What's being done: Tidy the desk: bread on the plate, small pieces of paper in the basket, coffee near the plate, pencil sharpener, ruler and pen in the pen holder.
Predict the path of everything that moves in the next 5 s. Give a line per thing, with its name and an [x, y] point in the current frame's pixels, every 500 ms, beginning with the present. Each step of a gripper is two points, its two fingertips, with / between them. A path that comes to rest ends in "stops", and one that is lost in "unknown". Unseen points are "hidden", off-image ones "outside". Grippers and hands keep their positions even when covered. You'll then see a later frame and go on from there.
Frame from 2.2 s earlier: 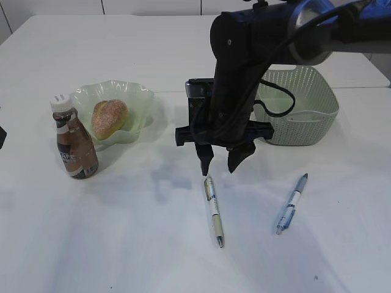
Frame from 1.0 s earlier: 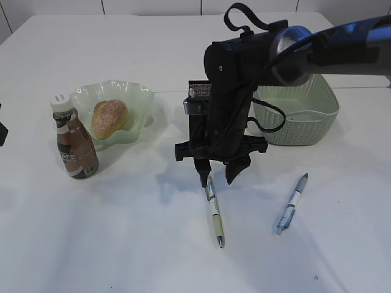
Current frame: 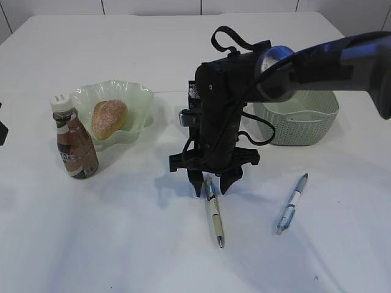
cream and white pen: [214, 211] [214, 211] [214, 211] [216, 211] [218, 208] [220, 194] [228, 142] [232, 69] [230, 22] [219, 25] [221, 35]
robot's right gripper: [197, 193]/[220, 190] [197, 193]/[218, 191] [201, 194]/[216, 192] [205, 193]/[214, 192] [206, 193]/[214, 192] [207, 174]/[215, 173] [217, 117]/[226, 116] [220, 33]/[229, 31] outside outside outside

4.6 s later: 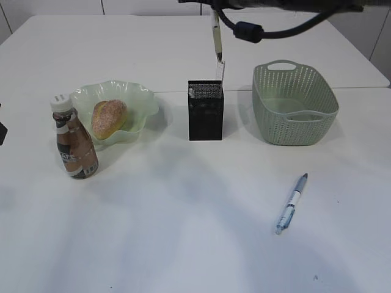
cream and white pen: [216, 26] [223, 39] [228, 53] [222, 62] [212, 76] [206, 90] [206, 97] [205, 99] [204, 101] stops
robot's left gripper: outside/[5, 124] outside/[5, 123] outside/[7, 117] outside/[9, 113] outside/[9, 109] outside/[8, 108] outside/[9, 104] outside/[12, 98] outside/[14, 94] outside/[14, 94] outside/[8, 106]
robot's right gripper: outside [219, 4]/[227, 3] [224, 20]/[231, 20] [217, 29]/[224, 28] [203, 34]/[210, 33] [201, 56]/[207, 55] [202, 58]/[208, 57] [202, 57]/[208, 57] [189, 54]/[209, 52] outside outside

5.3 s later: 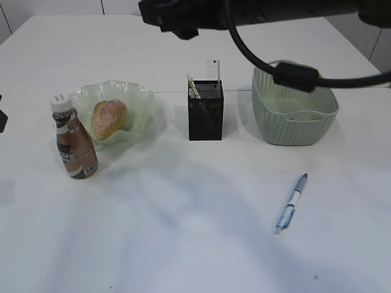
robot's right gripper: [146, 14]/[171, 5] [181, 97]/[202, 84] [218, 161]/[238, 145] [236, 183]/[256, 167] [243, 197]/[261, 178] [235, 211]/[252, 191] outside/[212, 269] outside [184, 255]/[195, 229] [231, 126]/[246, 113] [299, 77]/[319, 67]

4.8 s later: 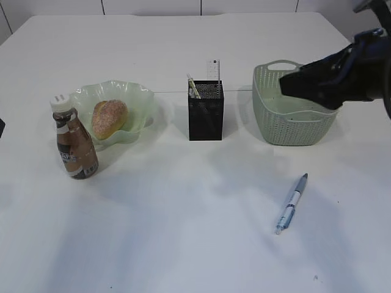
robot's left gripper: outside/[3, 117] outside/[4, 116] outside/[5, 114] outside/[8, 115] outside/[11, 120] [4, 126]/[21, 125] stops
robot's right gripper: [278, 89]/[296, 79] [308, 121]/[325, 112] [291, 166]/[303, 157] [284, 162]/[294, 155] [281, 185]/[286, 173] [285, 204]/[285, 190] [288, 196]/[294, 183] [298, 187]/[306, 175] [294, 78]/[304, 74] [333, 16]/[347, 18] [344, 6]/[359, 9]

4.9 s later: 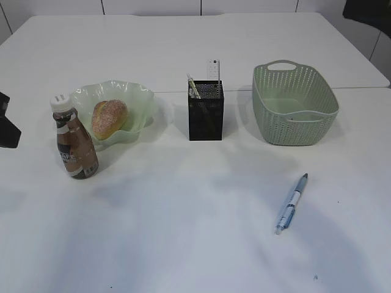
robot's left gripper: [3, 129]/[21, 127] [3, 129]/[21, 127] [3, 128]/[21, 127] [4, 127]/[21, 125] [5, 122]/[23, 121] [7, 120]/[24, 118] stops
robot's right gripper: [342, 8]/[358, 11] [351, 6]/[367, 9] [354, 10]/[368, 17] [355, 4]/[368, 10] [362, 3]/[376, 9] [362, 24]/[376, 29] [364, 37]/[377, 44] [363, 39]/[377, 45] [365, 42]/[380, 44] [374, 53]/[390, 53] [378, 62]/outside

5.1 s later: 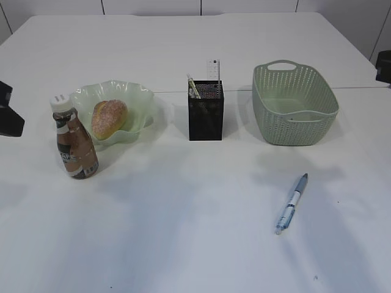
robot's left gripper: [7, 118]/[25, 116] [7, 118]/[25, 116] [7, 118]/[25, 116] [7, 118]/[25, 116] [7, 118]/[25, 116] [7, 118]/[25, 116] [7, 118]/[25, 116] [5, 124]/[22, 123] [1, 131]/[19, 131] stops
robot's right gripper: [378, 62]/outside [379, 62]/outside [378, 65]/outside [378, 64]/outside [376, 84]/outside outside outside outside outside outside [384, 165]/outside

